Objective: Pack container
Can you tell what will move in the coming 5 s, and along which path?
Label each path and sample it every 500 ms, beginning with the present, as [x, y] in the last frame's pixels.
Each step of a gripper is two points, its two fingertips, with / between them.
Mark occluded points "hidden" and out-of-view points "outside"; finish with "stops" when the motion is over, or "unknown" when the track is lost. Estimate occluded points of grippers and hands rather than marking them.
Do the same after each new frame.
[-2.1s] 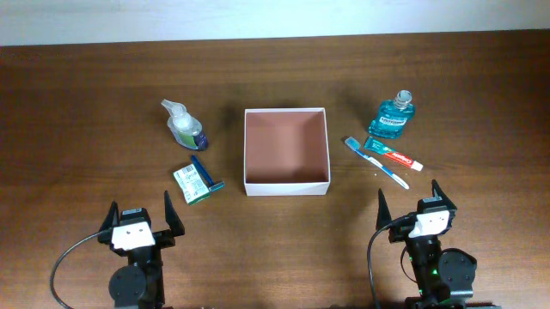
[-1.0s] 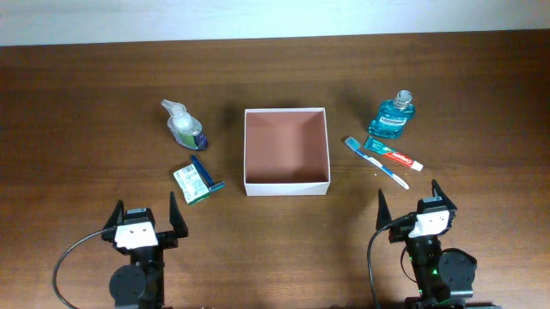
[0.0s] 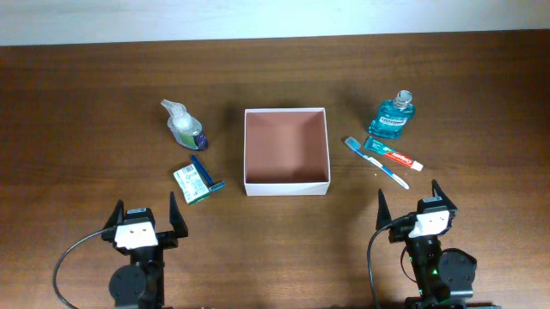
robot's left gripper: [123, 201]/[171, 194] [123, 201]/[171, 194] [124, 201]/[171, 194] [134, 188]/[184, 190] [120, 169]/[179, 178] [139, 110]/[189, 119] [146, 117]/[189, 115] [160, 113]/[188, 103] [160, 112]/[191, 104] [171, 117]/[194, 112] [172, 115]/[191, 114]

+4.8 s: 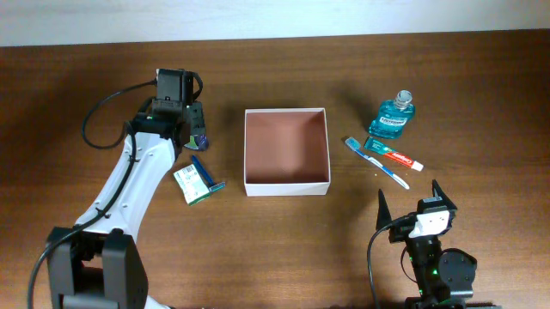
clear pump soap bottle with purple liquid: [186, 127] [186, 126] [180, 123] [178, 121] [178, 121] [178, 121] [178, 121] [178, 121] [178, 121] [177, 120] [177, 115]
robot's left gripper: [172, 116]/[191, 114] [173, 113]/[192, 113] [165, 113]/[184, 113] [141, 108]/[172, 111] [155, 115]/[185, 126] [157, 111]/[179, 122] [167, 106]/[183, 117] [162, 107]/[177, 117] [168, 106]/[178, 114] [167, 105]/[178, 113] [169, 103]/[176, 108]

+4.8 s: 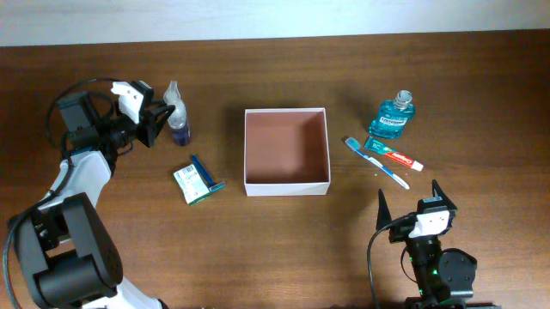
clear pump soap bottle with purple liquid: [177, 115] [178, 116] [178, 117] [178, 117] [178, 117] [178, 117] [178, 117] [178, 117] [177, 112] [189, 112] [219, 119]
robot's left gripper: [169, 103]/[175, 108] [166, 108]/[179, 117] [150, 111]/[177, 119] [131, 104]/[171, 101] [160, 98]/[198, 98] [147, 104]/[187, 92] [164, 104]/[181, 100] [165, 103]/[178, 100] [164, 104]/[177, 101] [171, 92]/[186, 90] [200, 92]/[217, 92]

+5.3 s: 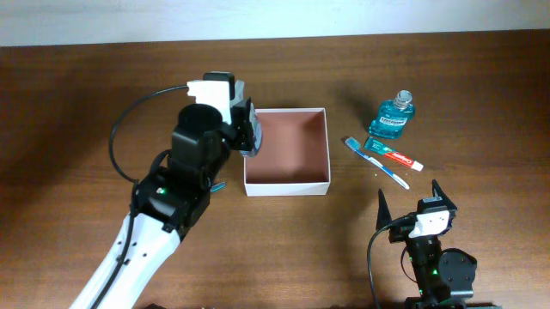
clear pump soap bottle with purple liquid: [247, 123] [260, 125] hidden hidden hidden hidden hidden hidden hidden [252, 130] [252, 130]
robot's left gripper: [231, 98]/[247, 99] [253, 103]/[268, 103] [254, 105]/[268, 106] [255, 103]/[269, 104] [253, 106]/[267, 106] [252, 105]/[266, 106] [252, 108]/[266, 109] [247, 107]/[265, 108] [245, 103]/[266, 104] [233, 91]/[259, 93] [195, 109]/[195, 109]

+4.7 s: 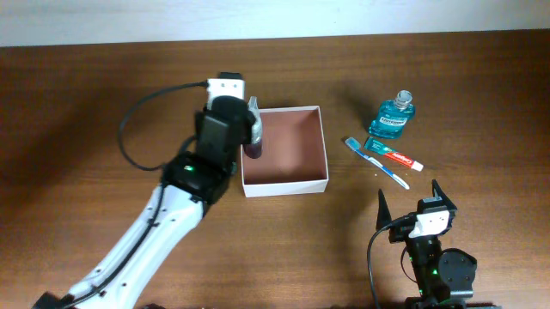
robot's left gripper: [220, 100]/[229, 100] [183, 131]/[183, 131] [173, 168]/[197, 158] [153, 168]/[192, 152] stops
robot's right gripper: [381, 191]/[427, 183] [381, 191]/[427, 183] [381, 191]/[427, 183] [381, 191]/[427, 183] [375, 192]/[419, 180] [390, 162]/[438, 154] [380, 109]/[423, 99] [397, 100]/[442, 99] [397, 98]/[439, 100] [379, 103]/[416, 99] [382, 102]/[416, 99]

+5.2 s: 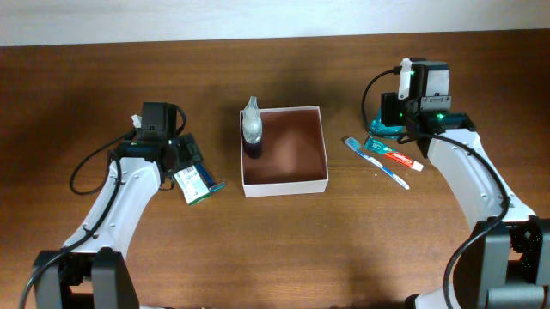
blue mouthwash bottle: [393, 116] [393, 115] [393, 114] [385, 101] [332, 107] [303, 114] [295, 117] [294, 118] hidden [293, 115] [293, 115]
robot's right gripper: [386, 101]/[411, 100] [391, 99]/[406, 98] [393, 98]/[403, 97] [388, 87]/[398, 86] [338, 91]/[348, 90] [306, 98]/[315, 97] [291, 102]/[300, 100] [288, 103]/[296, 101] [285, 102]/[293, 100] [273, 99]/[304, 90] [326, 99]/[367, 92]

